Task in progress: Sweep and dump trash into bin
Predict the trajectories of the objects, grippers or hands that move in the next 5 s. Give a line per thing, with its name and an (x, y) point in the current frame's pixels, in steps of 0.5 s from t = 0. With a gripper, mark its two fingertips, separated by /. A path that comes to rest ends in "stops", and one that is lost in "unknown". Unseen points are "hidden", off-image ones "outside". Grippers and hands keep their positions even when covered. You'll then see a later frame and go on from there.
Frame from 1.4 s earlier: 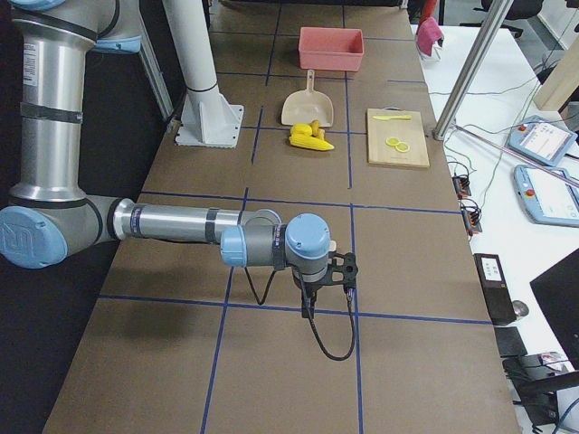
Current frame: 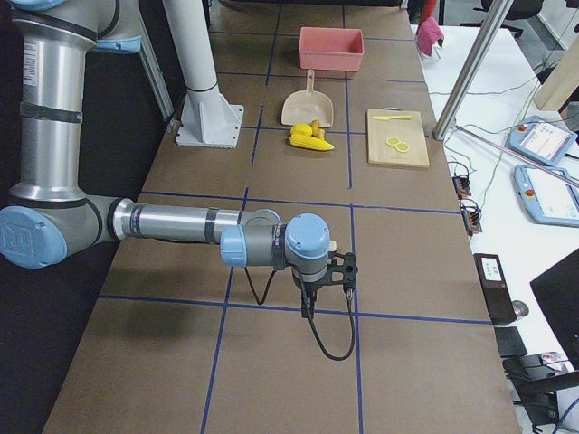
robot's left gripper: outside/(321, 1) outside/(321, 1) outside outside/(327, 1) (337, 5)/(327, 11) (341, 18)/(329, 23) (340, 28)/(326, 33) (340, 31)/(325, 36) (337, 33)/(323, 38) (335, 36)/(320, 41) (335, 37)/(319, 42)
robot's right gripper: (312, 277)/(309, 310) (311, 278)/(309, 311) (312, 277)/(310, 309) (318, 271)/(317, 303) (330, 259)/(331, 290) (330, 246)/(330, 276) (317, 213)/(312, 240) (294, 215)/(289, 240) (287, 218)/(283, 242) (285, 224)/(281, 247) (282, 225)/(279, 248)

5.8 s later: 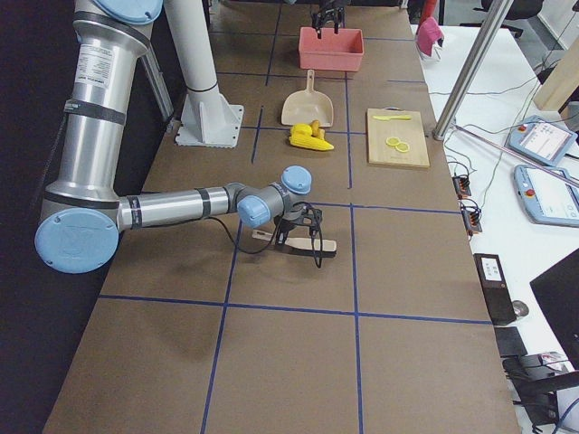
beige hand brush with black bristles: (299, 244) (301, 236) (302, 230) (304, 224) (306, 218) (308, 212) (310, 205) (312, 199) (314, 193) (314, 193) (311, 188)
robot's left gripper: (335, 38)/(320, 42) (335, 38)/(319, 43) (335, 39)/(318, 43) (329, 47)/(311, 48) (325, 59)/(306, 60) (324, 71)/(306, 71) (321, 78)/(302, 78) (321, 83)/(303, 83) (318, 87)/(301, 87) (314, 91)/(303, 91) (314, 88)/(308, 88)
robot's right gripper: (282, 235)/(279, 248) (280, 237)/(279, 243) (283, 220)/(282, 226) (285, 214)/(284, 220) (287, 211)/(285, 217) (289, 208)/(288, 214) (294, 194)/(292, 201) (295, 189)/(293, 195) stops

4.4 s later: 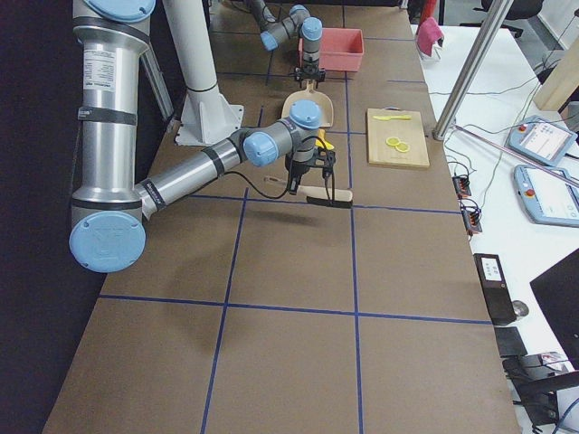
beige hand brush with black bristles: (314, 193) (311, 189) (308, 184) (309, 171) (307, 161) (306, 156) (307, 152) (305, 146) (302, 137) (300, 128) (301, 122)
yellow corn cob: (311, 143) (311, 143) (311, 143) (311, 143) (311, 143) (311, 143) (311, 142) (312, 139) (311, 133) (310, 125) (309, 118)
round yellow toy vegetable: hidden hidden hidden hidden (301, 130) (301, 130) (301, 130) (302, 130) (302, 125) (299, 116) (296, 115)
tan ginger root: (318, 129) (318, 129) (318, 129) (318, 129) (318, 129) (318, 129) (318, 129) (318, 129) (320, 126) (324, 120) (325, 114)
robot's right gripper: (295, 187)/(293, 194) (295, 187)/(293, 193) (290, 180)/(289, 186) (291, 166)/(290, 171) (289, 155)/(288, 160) (287, 155)/(287, 159) (291, 149)/(291, 153) (288, 144)/(288, 148) (283, 135)/(283, 139) (284, 125)/(284, 129) (288, 118)/(289, 122)

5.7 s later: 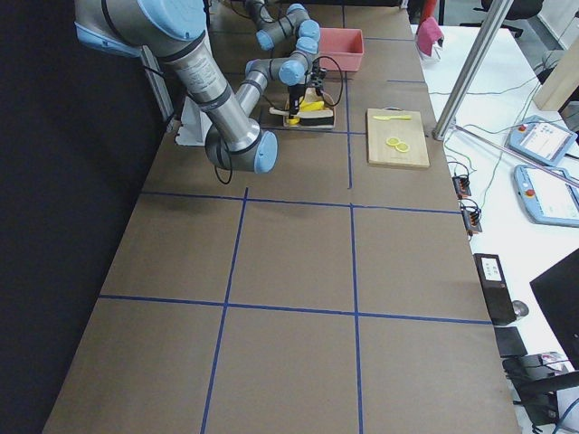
beige hand brush with black bristles: (306, 116) (307, 116) (308, 119) (310, 121) (315, 122) (317, 130) (316, 153) (314, 176) (312, 198) (308, 210) (306, 218)
beige dustpan: (309, 106) (309, 106) (309, 106) (310, 106) (312, 105) (316, 101) (324, 88) (334, 68) (347, 37) (348, 19) (347, 3)
yellow corn cob: (308, 108) (309, 107) (309, 109) (310, 109) (310, 109) (312, 105) (319, 89) (328, 68) (341, 37) (342, 20) (343, 5)
round yellow toy vegetable: (293, 119) (293, 117) (294, 115) (294, 113) (295, 110) (299, 103) (309, 88) (320, 67) (330, 37) (331, 18) (331, 3)
tan ginger root: (322, 108) (322, 107) (323, 109) (323, 110) (322, 111) (325, 108) (334, 94) (345, 73) (359, 40) (359, 20) (358, 3)
robot's left gripper: (315, 88)/(308, 88) (314, 89)/(308, 89) (315, 89)/(308, 89) (315, 95)/(309, 95) (311, 100)/(305, 100) (314, 95)/(307, 95) (318, 85)/(312, 85) (323, 63)/(316, 63) (331, 35)/(325, 36) (329, 19)/(323, 21) (322, 4)/(318, 6)
robot's right gripper: (290, 115)/(291, 118) (290, 114)/(291, 118) (290, 120)/(291, 124) (294, 119)/(294, 123) (296, 117)/(296, 122) (303, 124)/(303, 129) (299, 146)/(299, 150) (293, 177)/(294, 182) (291, 196)/(291, 202) (286, 209)/(286, 215) (287, 214)/(286, 220)

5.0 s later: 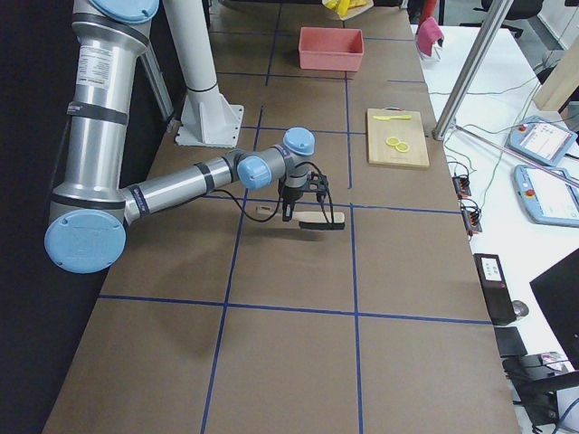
beige hand brush with black bristles: (306, 218) (305, 219) (305, 220) (304, 221) (304, 221) (304, 221) (303, 222) (300, 226) (296, 233) (298, 239) (298, 240)
beige dustpan: (347, 3) (342, 2) (336, 2) (333, 4) (329, 5) (327, 4) stops
yellow corn cob: (343, 5) (338, 4) (333, 4) (327, 7) (323, 13) (327, 40) (329, 54) stops
round yellow toy vegetable: (331, 3) (327, 1) (324, 1) (318, 3) (313, 8) (310, 32) (310, 44) stops
tan ginger root: (358, 3) hidden hidden hidden hidden hidden (342, 51) stops
robot's left gripper: (322, 5)/(318, 6) outside outside outside outside outside outside outside outside outside outside
robot's right gripper: (287, 214)/(286, 220) (286, 215)/(286, 221) (286, 216)/(285, 222) (285, 217)/(285, 223) (285, 217)/(284, 224) (285, 217)/(284, 223) (285, 217)/(284, 223) (281, 221)/(280, 228) (276, 227)/(275, 234) (279, 234)/(278, 241) (280, 235)/(279, 242)

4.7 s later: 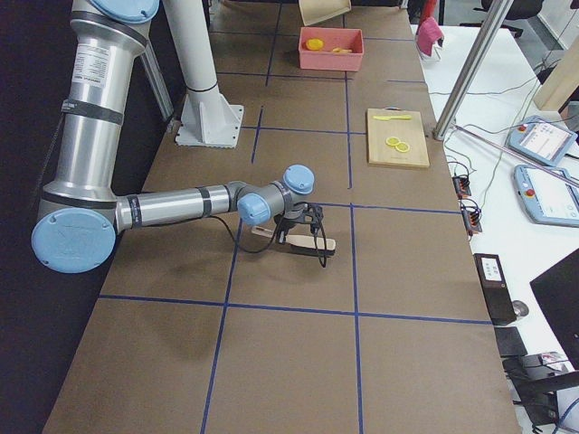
beige dustpan: (325, 6) (324, 8) (324, 10) (321, 22) (319, 35) (319, 54) (319, 73) (316, 87) (312, 97) (310, 102) (309, 104)
robot's left gripper: outside outside outside (313, 1)/(306, 2) (318, 22)/(311, 23) (316, 43)/(309, 43) (320, 64)/(314, 64) (319, 76)/(312, 76) (316, 84)/(310, 84) (314, 88)/(308, 88) (315, 90)/(307, 89)
robot's right gripper: (280, 235)/(279, 242) (281, 234)/(279, 241) (283, 227)/(280, 245) (292, 221)/(289, 244) (314, 212)/(310, 236) (319, 209)/(316, 233) (324, 218)/(325, 244) (325, 225)/(328, 253) stops

